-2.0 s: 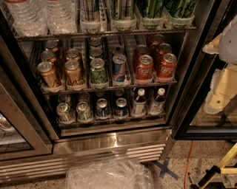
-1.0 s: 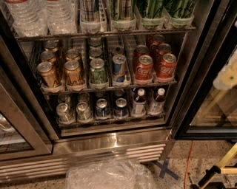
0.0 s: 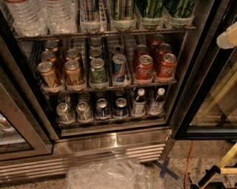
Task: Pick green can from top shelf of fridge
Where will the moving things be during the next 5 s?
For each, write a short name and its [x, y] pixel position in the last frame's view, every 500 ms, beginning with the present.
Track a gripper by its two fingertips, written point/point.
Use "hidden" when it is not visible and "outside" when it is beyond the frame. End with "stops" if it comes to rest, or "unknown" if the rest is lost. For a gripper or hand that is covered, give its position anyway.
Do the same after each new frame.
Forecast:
robot gripper with yellow fingers: [219, 42]/[236, 30] [208, 49]/[223, 38] [187, 55]/[198, 45] [160, 57]/[170, 48] [143, 61]/[154, 52] [137, 56]/[148, 48] [127, 51]/[137, 43] [125, 44]/[136, 36] [125, 39]/[138, 31] [126, 34]/[143, 26] [132, 30]/[151, 22]

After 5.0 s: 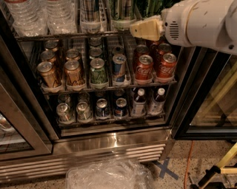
robot gripper with yellow fingers: [132, 30]/[151, 22] [133, 24]/[156, 17] [130, 20]/[155, 13] [129, 20]/[153, 13] [133, 17]/[159, 12] [138, 13]/[164, 10] [137, 10]/[164, 8] stops

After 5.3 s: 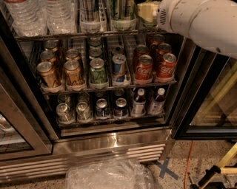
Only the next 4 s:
green soda can: [151, 9] [151, 4] [150, 2] [150, 2] [150, 2] [149, 2] [146, 1] [140, 13] [134, 25]
robot gripper with yellow fingers: [139, 9]/[164, 8] [139, 4]/[164, 4] [140, 2]/[163, 2] [140, 2]/[163, 2] [138, 1]/[162, 1] [136, 1]/[161, 0] [130, 1]/[157, 0] [124, 18]/[153, 8] [118, 35]/[149, 17]

